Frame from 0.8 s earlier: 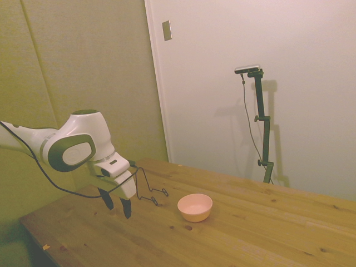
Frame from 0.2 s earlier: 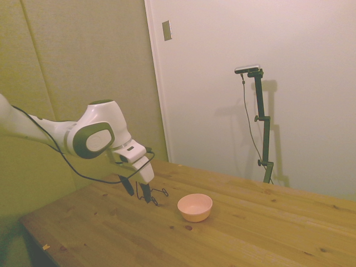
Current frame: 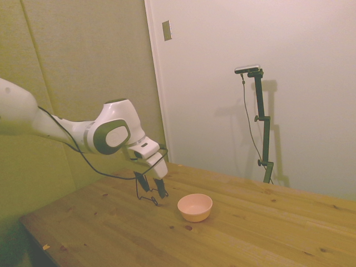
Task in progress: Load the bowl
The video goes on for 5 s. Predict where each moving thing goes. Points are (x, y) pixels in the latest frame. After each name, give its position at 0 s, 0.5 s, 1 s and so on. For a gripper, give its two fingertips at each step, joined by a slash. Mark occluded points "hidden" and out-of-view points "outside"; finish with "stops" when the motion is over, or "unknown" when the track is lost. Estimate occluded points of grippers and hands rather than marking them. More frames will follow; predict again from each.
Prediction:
pink bowl: (195, 207) (195, 207) (195, 207) (195, 207) (194, 207) (180, 193) (162, 176) (154, 171) (150, 174) (148, 177) (148, 181)
gripper: (166, 193)/(152, 187) (185, 194)/(172, 188) (190, 206)/(177, 199) (190, 207)/(179, 201) (186, 205)/(180, 201) (177, 191)/(177, 190) (150, 163)/(150, 163) (144, 159)/(144, 159) (142, 162)/(142, 162) (141, 164)/(141, 164) (141, 168)/(141, 168)

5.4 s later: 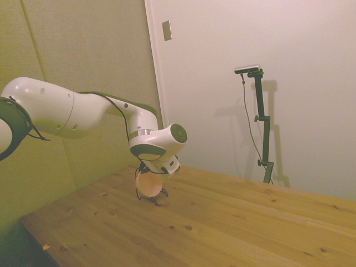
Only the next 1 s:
gripper: (142, 171)/(142, 171) (143, 172)/(143, 172) (149, 171)/(145, 166)

